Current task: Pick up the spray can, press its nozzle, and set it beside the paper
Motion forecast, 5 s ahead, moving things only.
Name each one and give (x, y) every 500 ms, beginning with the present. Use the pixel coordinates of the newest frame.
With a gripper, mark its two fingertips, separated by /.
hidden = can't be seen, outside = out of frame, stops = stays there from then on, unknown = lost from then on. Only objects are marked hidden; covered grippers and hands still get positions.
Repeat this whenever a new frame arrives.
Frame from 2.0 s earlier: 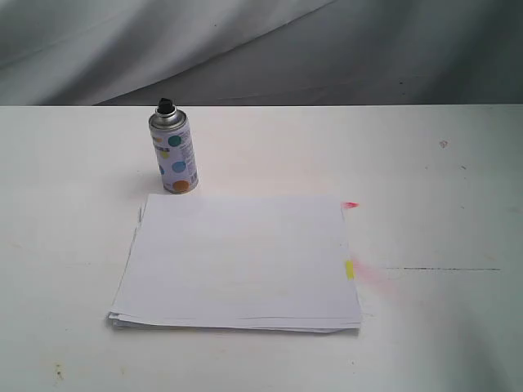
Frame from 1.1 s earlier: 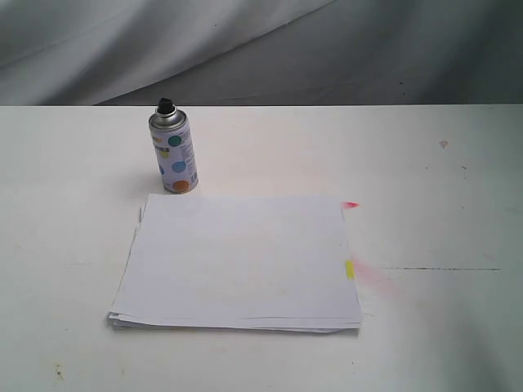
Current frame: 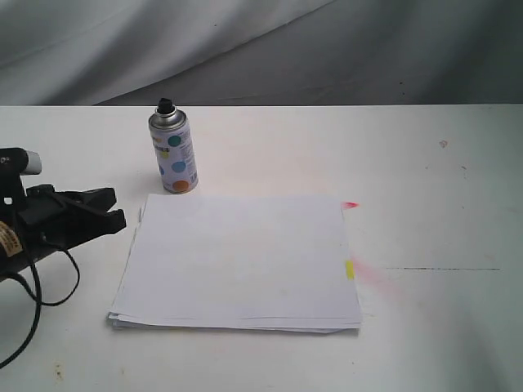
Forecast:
spray can with coloured dots: (173, 149) (173, 149) (173, 149) (173, 149) (173, 149) (173, 149) (174, 149) (174, 149) (170, 147) (165, 138) (159, 103)
robot's left gripper: (111, 195)/(111, 195) (148, 194)/(148, 194) (130, 186)/(165, 189) (120, 174)/(174, 180) (126, 174)/(179, 179) (136, 168)/(187, 183) (153, 150)/(205, 163) (153, 147)/(205, 155) (151, 144)/(194, 148) (153, 144)/(186, 146) (131, 87)/(169, 98)

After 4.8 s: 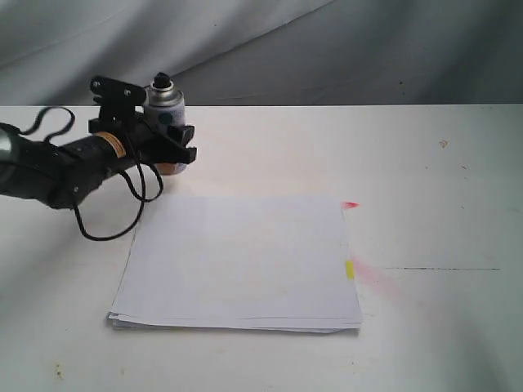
spray can with coloured dots: (166, 127) (149, 69) (203, 110) (206, 149) (196, 166) (177, 167) (165, 182) (165, 182) (159, 176) (152, 169) (154, 162)
robot's left gripper: (154, 119)/(188, 129) (144, 62)/(186, 83) (195, 103)/(235, 133) (199, 137)/(233, 171) (195, 153)/(221, 194) (170, 148)/(197, 188) (153, 171)/(176, 208) (163, 163)/(183, 203) (140, 156)/(170, 187) (141, 156)/(168, 191) (145, 143)/(167, 182)

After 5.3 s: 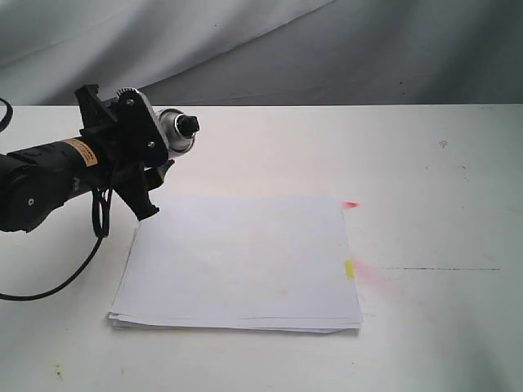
spray can with coloured dots: (154, 149) (163, 168) (136, 154) (137, 170) (141, 177) (146, 179) (154, 183) (158, 185) stops
robot's left gripper: (147, 121)/(168, 163) (162, 139)/(175, 182) (124, 131)/(146, 170) (122, 153)/(143, 191) (124, 160)/(144, 198) (127, 164)/(147, 203) (144, 165)/(163, 205) stops
robot's right gripper: outside outside outside outside outside outside outside outside outside (371, 98)/(371, 98) (289, 175)/(289, 175)

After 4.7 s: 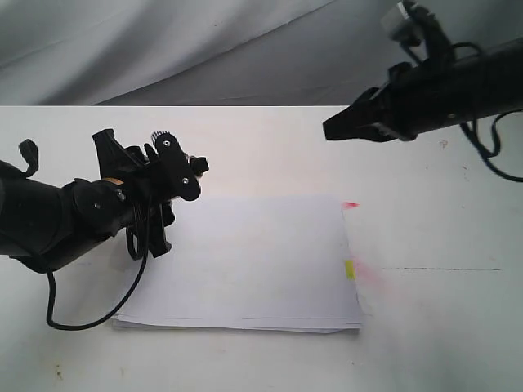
spray can with coloured dots: (158, 185) (160, 187) (162, 190) (162, 190) (162, 190) (161, 191) (157, 195) (158, 195) (159, 194) (159, 194) (148, 183)
robot's left gripper: (143, 165)/(163, 205) (151, 169)/(165, 211) (152, 172)/(166, 214) (151, 173)/(166, 214) (151, 173)/(166, 214) (151, 174)/(167, 215) (150, 179)/(166, 220) (150, 180)/(166, 221) (150, 180)/(166, 221) (150, 179)/(166, 220) (142, 173)/(164, 211)
robot's right gripper: (326, 131)/(326, 131) (275, 186)/(275, 186) (240, 149)/(240, 149) (226, 182)/(226, 182) (220, 173)/(220, 173) (218, 171)/(218, 171) (203, 180)/(203, 180) (200, 181)/(200, 181) (201, 180)/(201, 180) (230, 176)/(230, 176) (231, 176)/(231, 176)

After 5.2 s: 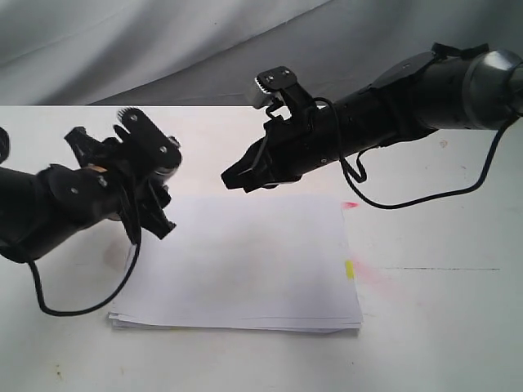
spray can with coloured dots: (141, 176) (60, 142) (60, 177) (67, 195) (73, 204) (74, 207) (75, 210) stops
robot's left gripper: (128, 159)/(159, 192) (46, 134)/(94, 143) (40, 171)/(87, 169) (57, 191)/(101, 192) (60, 200)/(103, 199) (61, 204)/(104, 202) (60, 203)/(105, 201) (37, 155)/(88, 155) outside outside outside
robot's right gripper: (228, 179)/(228, 179) (229, 157)/(229, 157) (229, 150)/(229, 150) (229, 150)/(229, 150) (229, 150)/(229, 150) (229, 150)/(229, 150) (228, 150)/(228, 150) (227, 99)/(227, 99) outside (473, 115)/(473, 115) outside

